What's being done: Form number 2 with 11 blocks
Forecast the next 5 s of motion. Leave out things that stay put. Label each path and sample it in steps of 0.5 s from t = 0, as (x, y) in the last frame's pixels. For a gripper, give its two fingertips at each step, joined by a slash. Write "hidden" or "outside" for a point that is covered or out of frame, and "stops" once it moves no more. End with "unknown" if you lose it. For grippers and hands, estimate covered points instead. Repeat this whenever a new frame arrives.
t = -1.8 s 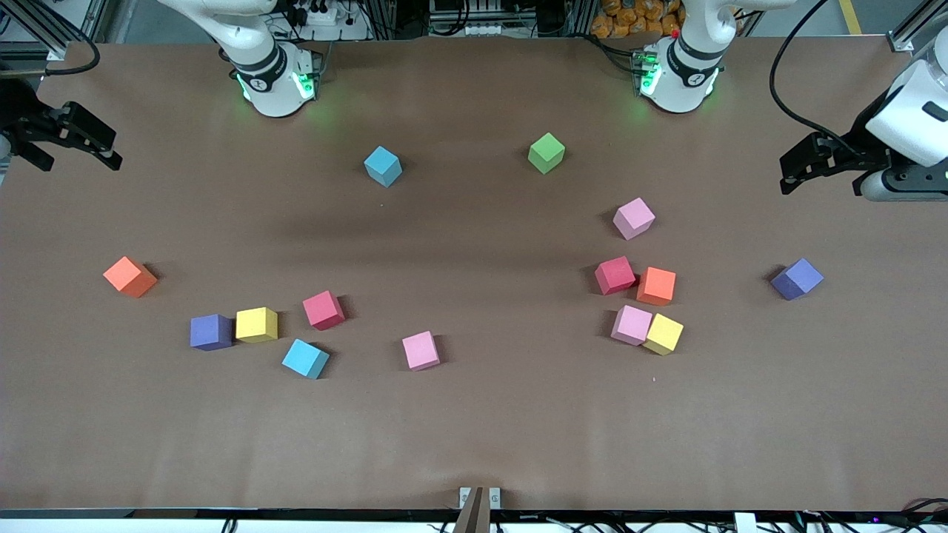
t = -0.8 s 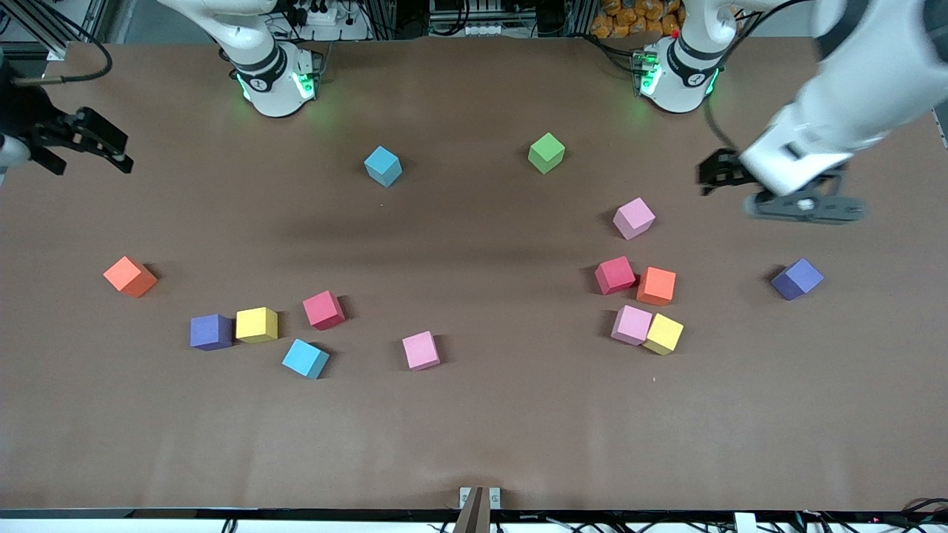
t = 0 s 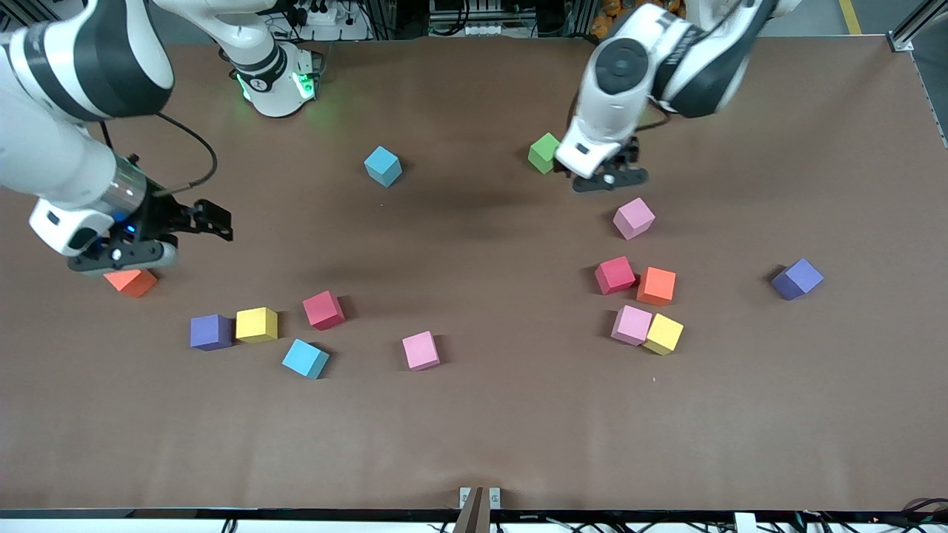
green block: (547, 152) (547, 152) (547, 154) (547, 155) (547, 155) (547, 155) (547, 155) (546, 155) (544, 155) (532, 156) (507, 159)
robot's left gripper: (568, 175)/(612, 168) (547, 177)/(583, 161) (529, 165)/(559, 145) (531, 164)/(558, 143) (534, 166)/(561, 144) (533, 165)/(559, 143) (534, 162)/(560, 141) (532, 162)/(557, 142) (530, 163)/(554, 143) (526, 165)/(541, 151) (490, 165)/(498, 146)
robot's right gripper: (179, 244)/(230, 237) (204, 255)/(253, 246) (275, 242)/(319, 228) (361, 213)/(398, 192) (390, 190)/(419, 165) (367, 178)/(393, 153) (360, 175)/(386, 151) (367, 175)/(391, 150) (377, 168)/(401, 144) (377, 171)/(399, 146) (368, 183)/(388, 156)

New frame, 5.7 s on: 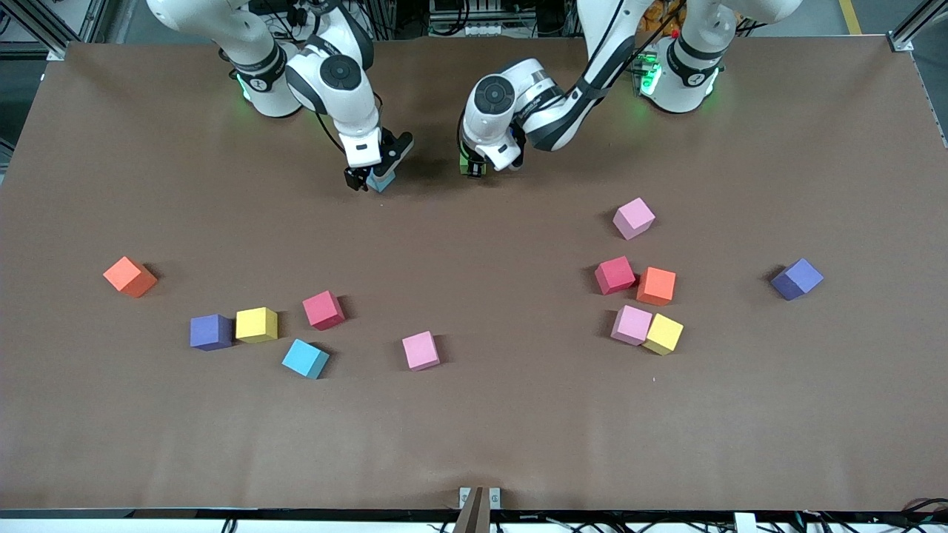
light blue block: (379, 175) (378, 176) (378, 176) (390, 172) (408, 168) (421, 162) (430, 157) (440, 155) stops
robot's left gripper: (471, 172)/(473, 150) (468, 167)/(470, 146) (470, 171)/(474, 143) (469, 175)/(472, 142) (492, 177)/(496, 141) (567, 221)/(582, 183) (627, 234)/(653, 202) (640, 235)/(666, 206) (627, 226)/(654, 200) (621, 222)/(649, 198) (619, 223)/(647, 201)
robot's right gripper: (364, 189)/(385, 163) (360, 188)/(382, 166) (367, 183)/(381, 168) (381, 178)/(393, 163) (401, 172)/(410, 156) (418, 171)/(424, 154) (429, 163)/(433, 146) (439, 163)/(444, 146) (445, 164)/(449, 147) (446, 164)/(451, 147) (448, 165)/(457, 138)

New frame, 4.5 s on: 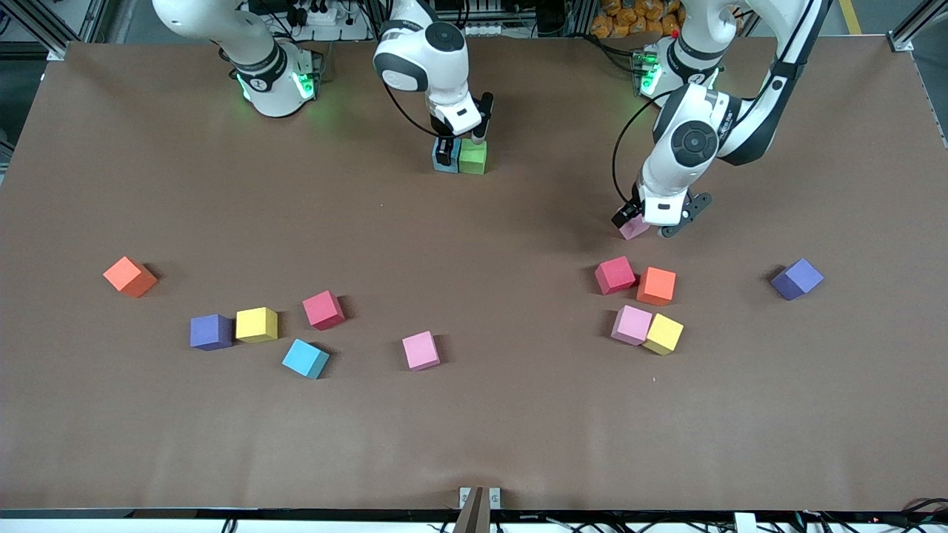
pink block: (634, 218) (635, 221) (635, 221) (635, 221) (582, 195) (539, 175) (525, 168) (511, 161) (503, 157) stops
red block: (323, 309) (323, 309) (323, 309) (323, 309) (323, 309) (323, 310) (324, 310) (325, 311) (331, 310) (340, 307) (350, 305)
robot's left gripper: (622, 222)/(649, 198) (619, 223)/(647, 201) (618, 224)/(647, 203) (625, 224)/(644, 211) (579, 213)/(594, 196) (526, 173)/(534, 153) (516, 164)/(521, 143) (508, 165)/(511, 143) (497, 169)/(500, 147) stops
robot's right gripper: (446, 164)/(451, 147) (448, 165)/(457, 139) (449, 165)/(458, 137) (441, 162)/(453, 135) (396, 205)/(421, 178) (336, 247)/(374, 226) (291, 301)/(331, 282) (299, 327)/(337, 309) (303, 326)/(340, 310) (313, 322)/(340, 310) (332, 316)/(355, 306)

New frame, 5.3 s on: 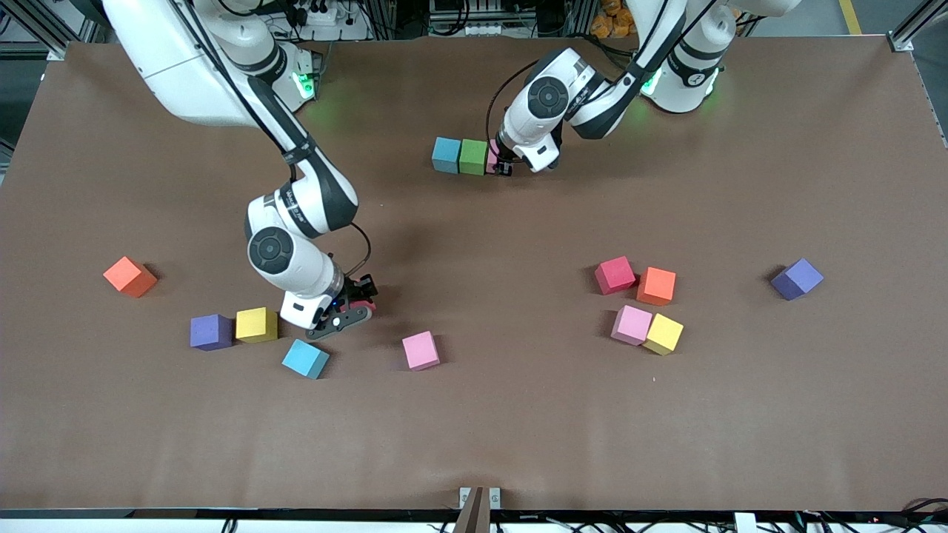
red block: (355, 303) (380, 291) (404, 279) (422, 267) (426, 261) (417, 263) (418, 259) (449, 235) (478, 208) (489, 198) (493, 191)
robot's left gripper: (496, 168)/(499, 146) (497, 169)/(499, 147) (495, 168)/(497, 146) (495, 172)/(497, 150) (494, 175)/(496, 152) (494, 183)/(496, 148) (496, 177)/(499, 142) (501, 183)/(504, 147) (553, 233)/(565, 197) (593, 272)/(613, 240) (605, 278)/(633, 253)
robot's right gripper: (345, 311)/(368, 301) (370, 298)/(393, 290) (391, 285)/(415, 279) (412, 270)/(437, 266) (416, 263)/(441, 259) (397, 273)/(422, 267) (399, 269)/(424, 264) (436, 241)/(460, 239) (464, 213)/(489, 213) (476, 202)/(500, 203) (483, 193)/(506, 195)

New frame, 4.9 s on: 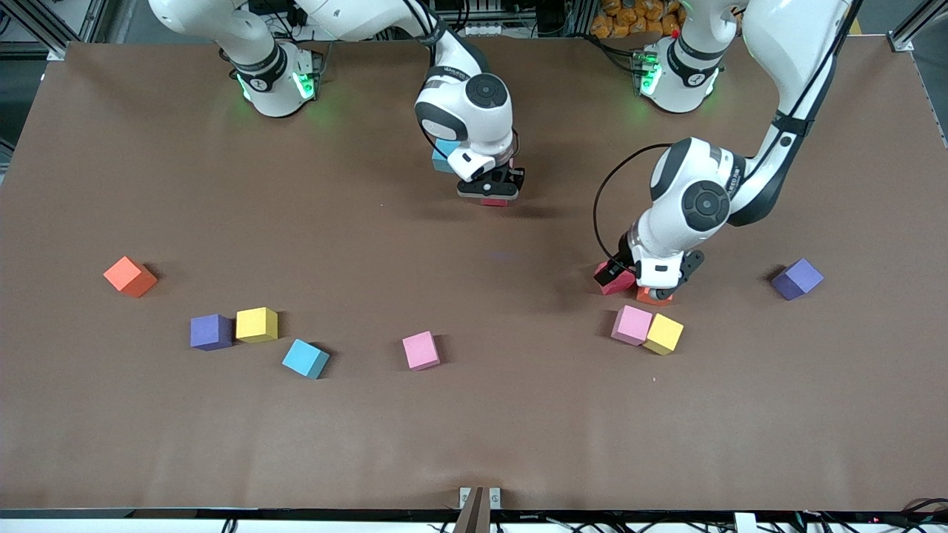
red block: (615, 275) (615, 275) (615, 276) (615, 277) (614, 279) (605, 280) (573, 276) (545, 254) (544, 247) (544, 247) (533, 238)
robot's left gripper: (602, 278)/(628, 251) (605, 278)/(635, 255) (604, 278)/(635, 256) (602, 282)/(633, 261) (604, 283)/(630, 265) (594, 282)/(616, 271) (562, 273)/(585, 269) (527, 251)/(551, 250) (525, 244)/(548, 244) (525, 244)/(548, 244) (516, 236)/(539, 236)
robot's right gripper: (482, 194)/(506, 196) (482, 195)/(505, 197) (483, 193)/(506, 195) (484, 191)/(507, 193) (485, 188)/(508, 190) (486, 187)/(509, 188) (477, 184)/(512, 187) (479, 186)/(515, 189) (474, 188)/(511, 191) (447, 217)/(486, 215) (390, 272)/(430, 260)

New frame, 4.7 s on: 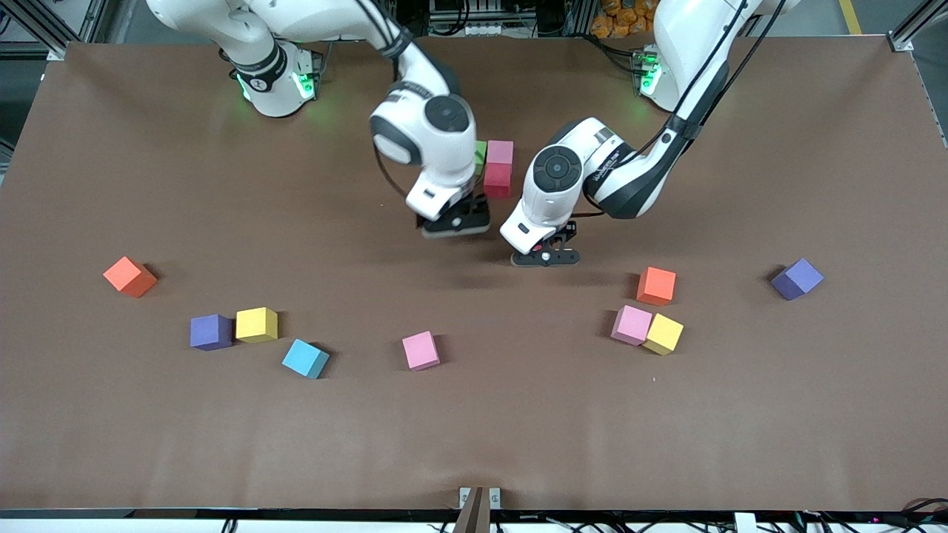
red block: (544, 247) (527, 233) (511, 221) (505, 213) (501, 209) (499, 206) stops
light blue block: (305, 358) (305, 358) (305, 358) (305, 358) (305, 358) (305, 358) (306, 362) (310, 363) (327, 356) (349, 338) (369, 307)
robot's left gripper: (524, 243)/(547, 243) (509, 229)/(531, 229) (499, 219)/(522, 220) (493, 212)/(515, 212) (491, 209)/(512, 208) (489, 207)/(511, 207) (488, 205)/(509, 205) (486, 203)/(508, 203) (485, 201)/(506, 201) (486, 200)/(507, 199) (479, 200)/(515, 198)
robot's right gripper: (432, 233)/(472, 228) (369, 289)/(408, 273) (298, 334)/(333, 305) (269, 364)/(301, 331) (283, 375)/(309, 338) (293, 377)/(315, 341) (290, 382)/(312, 346) (297, 377)/(311, 354) (320, 371)/(332, 349) (338, 350)/(348, 327) (358, 319)/(367, 296)

